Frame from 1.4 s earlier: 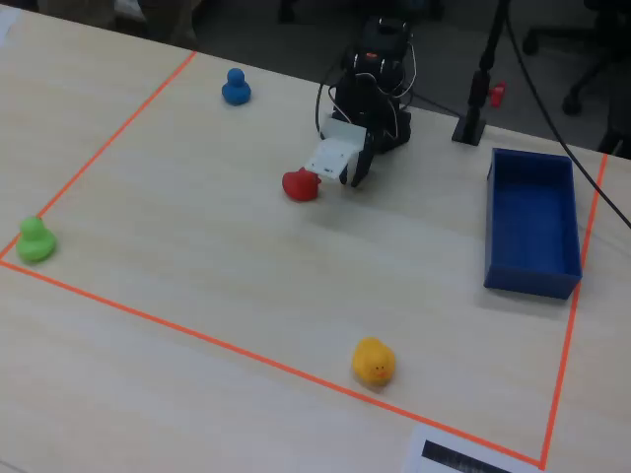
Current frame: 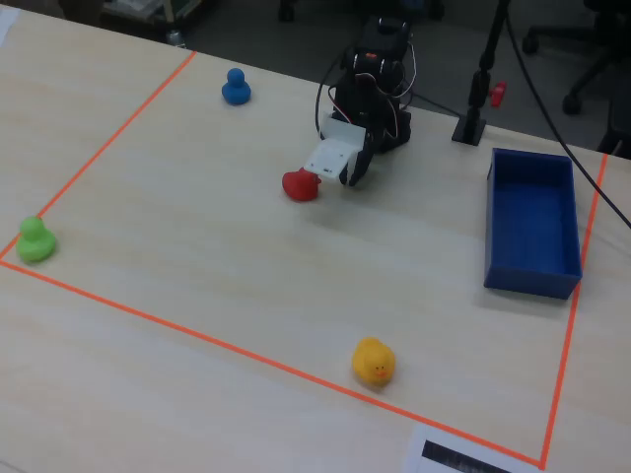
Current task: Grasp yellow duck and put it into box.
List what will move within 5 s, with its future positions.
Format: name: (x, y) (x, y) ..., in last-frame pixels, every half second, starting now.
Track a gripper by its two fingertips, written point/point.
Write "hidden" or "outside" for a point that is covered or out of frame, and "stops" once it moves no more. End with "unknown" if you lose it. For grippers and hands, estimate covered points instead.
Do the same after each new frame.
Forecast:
yellow rubber duck: (374, 362) (374, 362) (374, 362) (374, 362) (372, 362) (366, 361) (418, 253) hidden hidden (540, 200) (540, 200)
gripper: (346, 186)/(346, 186) (328, 184)/(340, 186) (359, 247)/(404, 251) (360, 326)/(406, 328) (356, 360)/(400, 363) (357, 375)/(376, 376) (367, 292)/(373, 291) (494, 178)/(499, 179) (542, 199)/(547, 199) (517, 202)/(570, 205) (364, 144)/(365, 144)

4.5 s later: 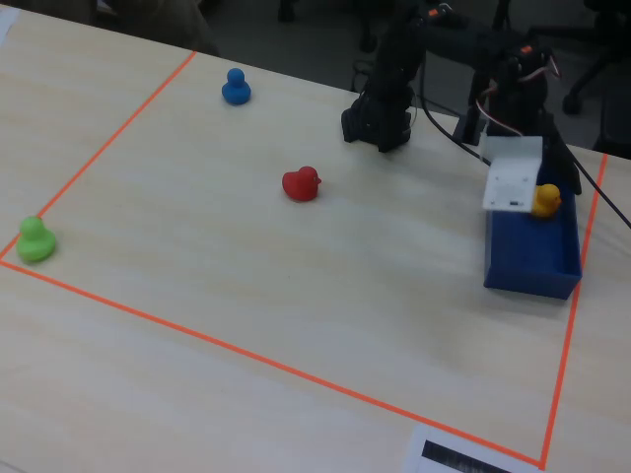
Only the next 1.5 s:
gripper: (517, 202)/(570, 205) (364, 144)/(365, 144) (348, 187)/(348, 187) (347, 186)/(347, 186)

